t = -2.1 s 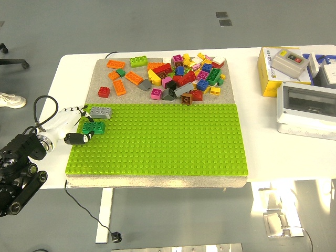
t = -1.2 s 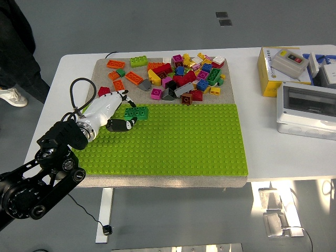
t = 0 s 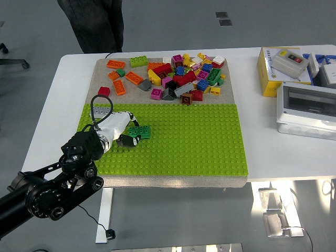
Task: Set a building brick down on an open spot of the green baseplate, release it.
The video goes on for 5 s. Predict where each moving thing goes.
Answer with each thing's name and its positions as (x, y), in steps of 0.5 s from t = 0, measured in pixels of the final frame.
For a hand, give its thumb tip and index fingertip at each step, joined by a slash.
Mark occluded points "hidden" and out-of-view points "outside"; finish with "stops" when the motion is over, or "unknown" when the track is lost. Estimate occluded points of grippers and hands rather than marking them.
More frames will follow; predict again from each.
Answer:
white and black robot hand: (140, 136)/(138, 126) (141, 137)/(139, 127) (142, 137)/(141, 127) (142, 137)/(140, 127) (141, 137)/(139, 127) (139, 135)/(139, 122) (136, 129)/(135, 116) (141, 134)/(137, 125) (140, 137)/(137, 129) (141, 137)/(138, 128) (137, 124)/(133, 114)

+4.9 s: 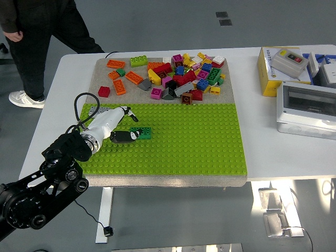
white and black robot hand: (141, 130)/(138, 121) (120, 98)/(117, 85) (97, 106)/(91, 85) (103, 107)/(102, 94) (109, 114)/(113, 105) (109, 114)/(114, 105) (109, 114)/(114, 105) (111, 116)/(116, 108) (112, 120)/(117, 112) (121, 121)/(121, 108) (115, 115)/(108, 97)

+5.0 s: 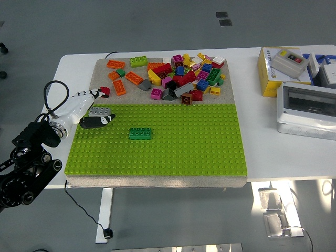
white and black robot hand: (115, 115)/(108, 97) (95, 121)/(94, 100) (95, 122)/(97, 100) (93, 120)/(96, 101) (94, 119)/(99, 101) (98, 117)/(103, 102) (96, 119)/(100, 105) (98, 118)/(102, 104) stops

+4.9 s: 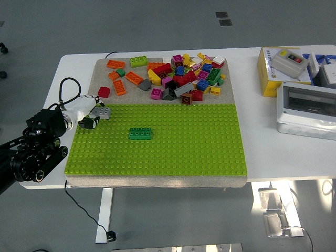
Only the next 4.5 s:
white and black robot hand: (99, 117)/(104, 106) (105, 119)/(106, 101) (103, 101)/(100, 84) (107, 109)/(110, 95) (105, 110)/(110, 99) (107, 112)/(113, 101) (109, 115)/(116, 104) (111, 117)/(118, 107) (113, 120)/(120, 109) (112, 121)/(119, 110)

